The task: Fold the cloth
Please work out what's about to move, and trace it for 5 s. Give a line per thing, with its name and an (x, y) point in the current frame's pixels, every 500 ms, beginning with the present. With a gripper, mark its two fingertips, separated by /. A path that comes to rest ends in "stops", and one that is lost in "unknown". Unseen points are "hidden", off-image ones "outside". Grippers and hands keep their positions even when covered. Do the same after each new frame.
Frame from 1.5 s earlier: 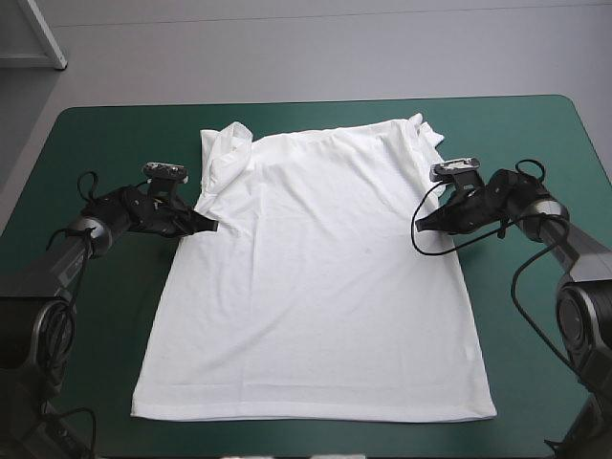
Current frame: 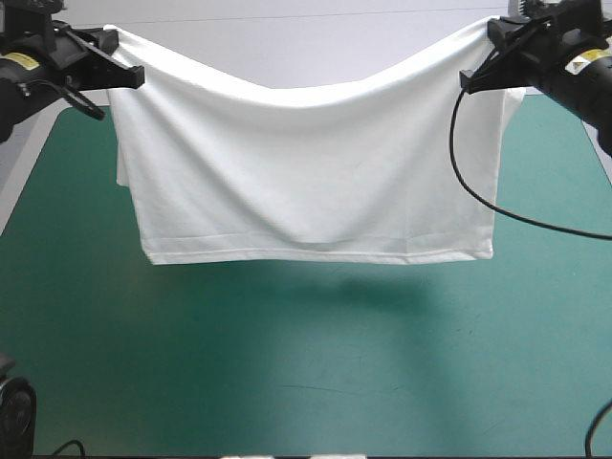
white T-shirt: (312, 157) (315, 166) (318, 176) (319, 191) (315, 224) (314, 277) (313, 293) stops
left gripper: (143, 80)/(142, 72) (163, 111)/(162, 103) (183, 141)/(183, 134) (192, 189)/(192, 183) (182, 269)/(181, 263) (173, 342)/(172, 336) (175, 344)/(169, 332) (170, 305)/(167, 287) (166, 265)/(166, 242) (168, 270)/(169, 248) (170, 269)/(170, 249)
right gripper: (462, 84)/(462, 76) (452, 121)/(452, 114) (442, 158)/(442, 152) (438, 212)/(439, 206) (445, 294)/(446, 288) (449, 354)/(450, 347) (450, 346)/(454, 331) (465, 299)/(474, 280) (476, 256)/(492, 235) (457, 285)/(479, 269) (453, 300)/(471, 286)

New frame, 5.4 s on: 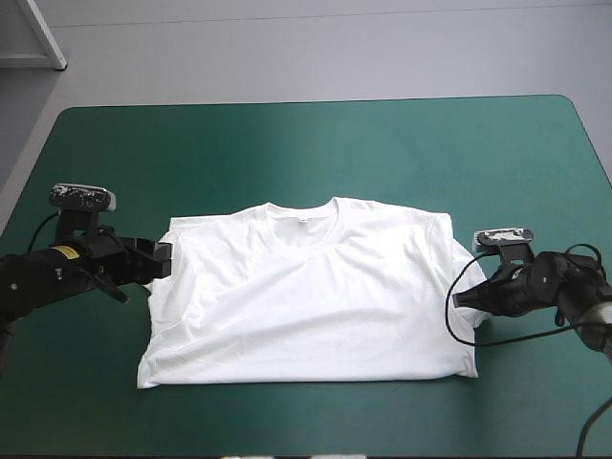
white T-shirt: (313, 296) (311, 296) (309, 296) (308, 296) (308, 296) (308, 296) (308, 297) (309, 298) (310, 300) (312, 313) (311, 291)
left gripper: (170, 270)/(171, 250) (169, 276)/(170, 257) (168, 283)/(169, 264) (167, 308)/(165, 290) (168, 378)/(155, 362) (174, 375)/(162, 362) (179, 373)/(180, 367) (179, 375)/(180, 368) (179, 376)/(180, 370) (166, 388)/(166, 382) (159, 334)/(160, 328)
right gripper: (454, 302)/(455, 296) (434, 301)/(432, 291) (413, 299)/(409, 285) (410, 305)/(408, 284) (458, 334)/(468, 300) (458, 356)/(468, 324) (458, 365)/(469, 336) (448, 371)/(452, 354) (438, 379)/(436, 372) (453, 403)/(453, 396) (458, 367)/(460, 360)

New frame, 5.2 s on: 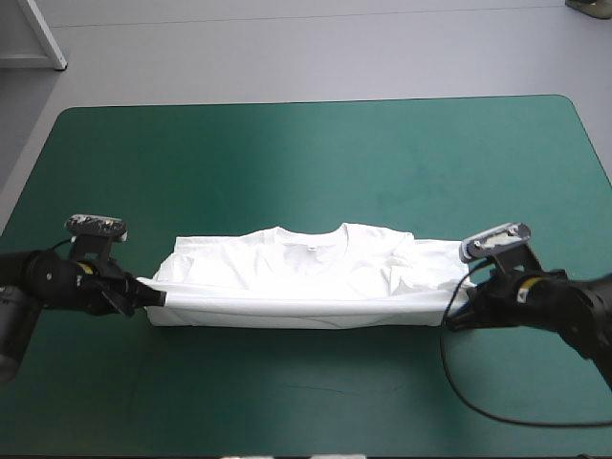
white T-shirt: (309, 280) (311, 270) (314, 264) (314, 262) (314, 260) stops
left gripper: (164, 301)/(165, 295) (186, 232)/(187, 226) (196, 223)/(197, 218) (194, 215)/(188, 205) (201, 210)/(190, 195) (288, 246)/(290, 236) (320, 264)/(322, 259) stops
right gripper: (446, 325)/(447, 319) (416, 259)/(415, 253) (428, 238)/(427, 232) (449, 217)/(461, 206) (469, 201)/(490, 184) (491, 214)/(493, 207) (479, 235)/(482, 229) (459, 240)/(464, 231) (440, 245)/(446, 233) (425, 245)/(431, 232) (421, 233)/(424, 223)

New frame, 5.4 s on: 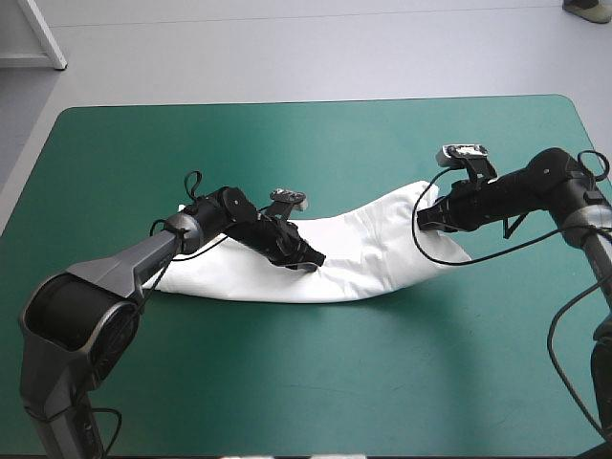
white T-shirt: (312, 252) (294, 245) (254, 249) (238, 253) (225, 259) (222, 260) (222, 260) (257, 251) (377, 234) (481, 241) (491, 246)
left gripper: (322, 262)/(324, 257) (263, 234)/(265, 228) (125, 249)/(93, 194) (93, 262)/(52, 201) (117, 262)/(80, 209) (129, 262)/(92, 216) (138, 263)/(100, 220) (148, 263)/(113, 221) (153, 263)/(121, 220) (154, 262)/(124, 217) (150, 262)/(121, 214)
right gripper: (418, 223)/(418, 215) (375, 201)/(375, 195) (271, 208)/(270, 201) (209, 232)/(207, 226) (175, 254)/(185, 231) (229, 250)/(234, 230) (280, 247)/(278, 232) (307, 238)/(308, 226) (413, 217)/(412, 211) (513, 228)/(513, 221) (522, 229)/(523, 222)

